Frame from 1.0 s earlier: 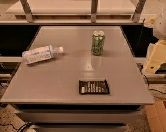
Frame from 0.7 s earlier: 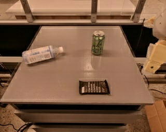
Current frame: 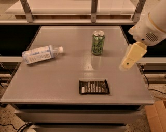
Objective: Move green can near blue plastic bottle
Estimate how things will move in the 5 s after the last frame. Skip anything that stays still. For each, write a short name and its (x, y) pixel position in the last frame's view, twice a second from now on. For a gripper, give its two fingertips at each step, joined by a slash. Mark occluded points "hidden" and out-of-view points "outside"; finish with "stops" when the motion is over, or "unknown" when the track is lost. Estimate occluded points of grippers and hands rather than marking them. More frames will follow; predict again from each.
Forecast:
green soda can: (98, 43) (98, 43) (98, 43) (98, 43) (98, 43) (98, 43) (98, 43) (98, 43) (98, 43) (93, 42) (87, 41)
robot gripper with yellow fingers: (122, 69)/(129, 31) (116, 67)/(125, 32) (110, 65)/(122, 33) (103, 64)/(117, 35) (99, 64)/(112, 36) (98, 63)/(110, 37) (98, 62)/(111, 37) (95, 59)/(108, 38) (93, 53)/(100, 41) (88, 52)/(95, 40) (83, 52)/(90, 39)

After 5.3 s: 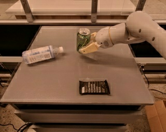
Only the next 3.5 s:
green soda can: (84, 41) (76, 43) (72, 44) (63, 47) (54, 49) (48, 51) (47, 50) (49, 52)
robot gripper with yellow fingers: (80, 51)/(86, 38) (73, 54)/(79, 39) (70, 55)/(74, 40) (62, 58)/(65, 42) (55, 61)/(57, 44) (50, 62)/(50, 45) (49, 62)/(49, 44) (54, 66)/(47, 40)

